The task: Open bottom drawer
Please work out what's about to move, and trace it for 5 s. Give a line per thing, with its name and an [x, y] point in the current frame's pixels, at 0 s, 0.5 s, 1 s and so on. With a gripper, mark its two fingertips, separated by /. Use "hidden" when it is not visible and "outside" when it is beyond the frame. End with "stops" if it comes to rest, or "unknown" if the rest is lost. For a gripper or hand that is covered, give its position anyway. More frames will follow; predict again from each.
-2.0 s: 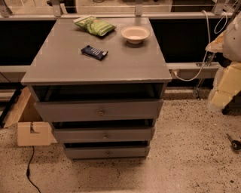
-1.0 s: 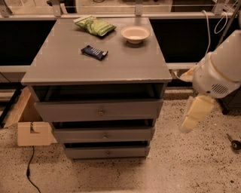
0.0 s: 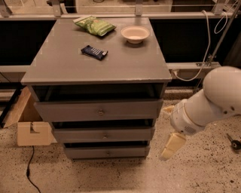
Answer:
robot gripper with yellow fingers: [162, 110]/[162, 159] [152, 126]/[153, 174] [146, 134]/[146, 179] [141, 139]/[142, 182] [139, 142]/[140, 182] [136, 148]/[137, 184] [132, 152]/[133, 184] [130, 150]/[130, 181] [126, 148]/[127, 179] [123, 146]/[125, 177] [122, 144]/[124, 174]

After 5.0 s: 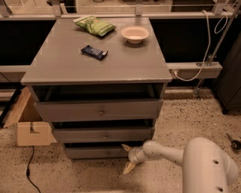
robot gripper with yellow fingers: [122, 144]/[124, 174] [124, 142]/[125, 171] [124, 142]/[125, 167] [124, 142]/[124, 161] [124, 144]/[124, 153] [124, 146]/[124, 156] [124, 147]/[123, 157] [124, 147]/[123, 157] [124, 147]/[124, 159] [124, 147]/[124, 163] [124, 147]/[125, 167]

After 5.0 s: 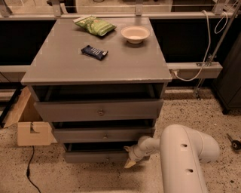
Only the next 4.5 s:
gray drawer with round knob: [106, 153] [106, 156] [106, 159] [106, 161] [106, 161] [106, 164] [106, 168] stops
robot gripper with yellow fingers: [124, 147]/[125, 167] [124, 153]/[125, 165] [126, 155]/[127, 175] [127, 155]/[130, 186] [126, 157]/[129, 188] [128, 166]/[128, 185] [128, 177]/[128, 188] [129, 174]/[129, 191] [131, 169]/[132, 191] [133, 165]/[136, 191]

